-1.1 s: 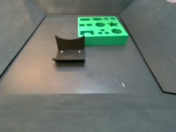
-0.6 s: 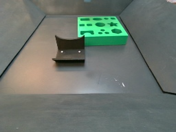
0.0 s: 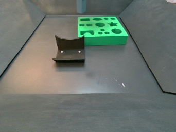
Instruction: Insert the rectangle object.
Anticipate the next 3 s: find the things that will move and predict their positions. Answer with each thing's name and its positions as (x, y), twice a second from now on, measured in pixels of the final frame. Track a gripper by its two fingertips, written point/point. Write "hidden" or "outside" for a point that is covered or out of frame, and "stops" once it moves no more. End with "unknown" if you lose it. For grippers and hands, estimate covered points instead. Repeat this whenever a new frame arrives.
blue rectangular block: (81, 3) (83, 7) (84, 10) (85, 10) (86, 13) (87, 16) (87, 18)
robot gripper: outside (84, 5)/(81, 3) (84, 9)/(84, 6) (83, 9)/(86, 7) (84, 12)/(87, 10) (85, 16)/(88, 14) (86, 18)/(88, 16)

